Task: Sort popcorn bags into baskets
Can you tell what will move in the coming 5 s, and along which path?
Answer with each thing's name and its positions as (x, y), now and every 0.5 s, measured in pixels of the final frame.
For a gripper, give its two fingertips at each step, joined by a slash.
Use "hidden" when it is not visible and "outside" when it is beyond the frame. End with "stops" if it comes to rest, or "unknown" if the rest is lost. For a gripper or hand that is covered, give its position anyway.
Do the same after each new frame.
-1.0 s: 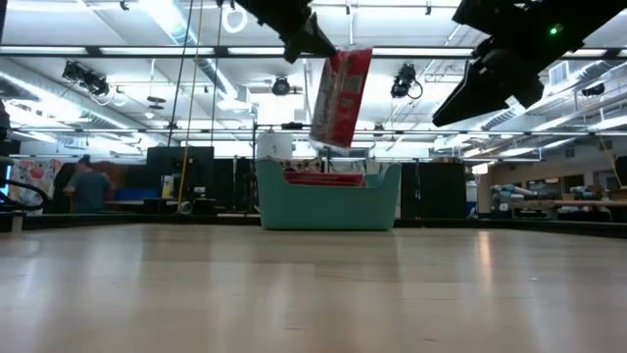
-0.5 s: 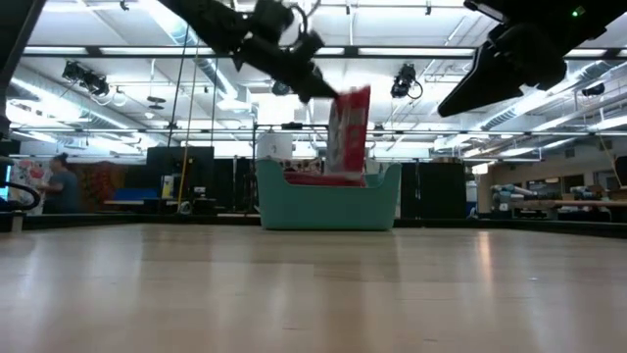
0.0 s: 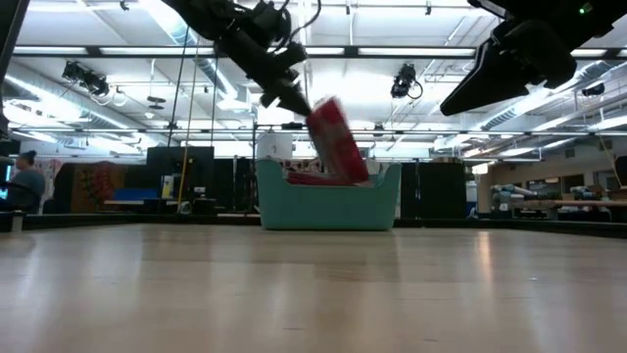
red popcorn bag: (337, 143) (326, 160) (317, 174) stops
robot's left gripper: (315, 116)/(315, 116) (282, 139)/(282, 139) (271, 132)/(271, 135) (293, 94)/(293, 92) (272, 83)/(272, 82) (236, 60)/(237, 58) (192, 60)/(192, 59) (168, 51)/(168, 50) stops
robot's right gripper: (444, 111)/(444, 109) (439, 106)/(439, 103) (440, 109)/(440, 106) (454, 119)/(455, 116) (446, 113)/(447, 115) (456, 93)/(458, 98) (480, 90)/(481, 97) (485, 88)/(489, 95) stops

